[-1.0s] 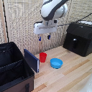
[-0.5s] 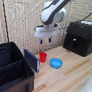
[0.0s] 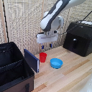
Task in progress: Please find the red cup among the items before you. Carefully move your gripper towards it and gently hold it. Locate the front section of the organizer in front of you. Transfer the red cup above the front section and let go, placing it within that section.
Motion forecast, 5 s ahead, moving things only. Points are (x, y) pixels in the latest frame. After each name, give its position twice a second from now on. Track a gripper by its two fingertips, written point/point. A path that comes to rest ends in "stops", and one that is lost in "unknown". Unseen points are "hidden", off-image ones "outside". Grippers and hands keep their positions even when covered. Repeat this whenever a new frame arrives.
red plastic cup: (43, 57) (43, 57) (43, 57) (43, 57) (44, 56) (44, 48) (42, 42) (38, 37) (31, 35) (22, 38) (13, 55)
gripper: (51, 47)/(44, 48) (51, 52)/(45, 54) (51, 57)/(44, 58) (50, 58)/(45, 59) (48, 57)/(47, 57) (48, 48)/(48, 48) (46, 43)/(46, 43) (42, 38)/(42, 38) (36, 36)/(36, 36) (28, 40)/(28, 40) (19, 55)/(19, 55)

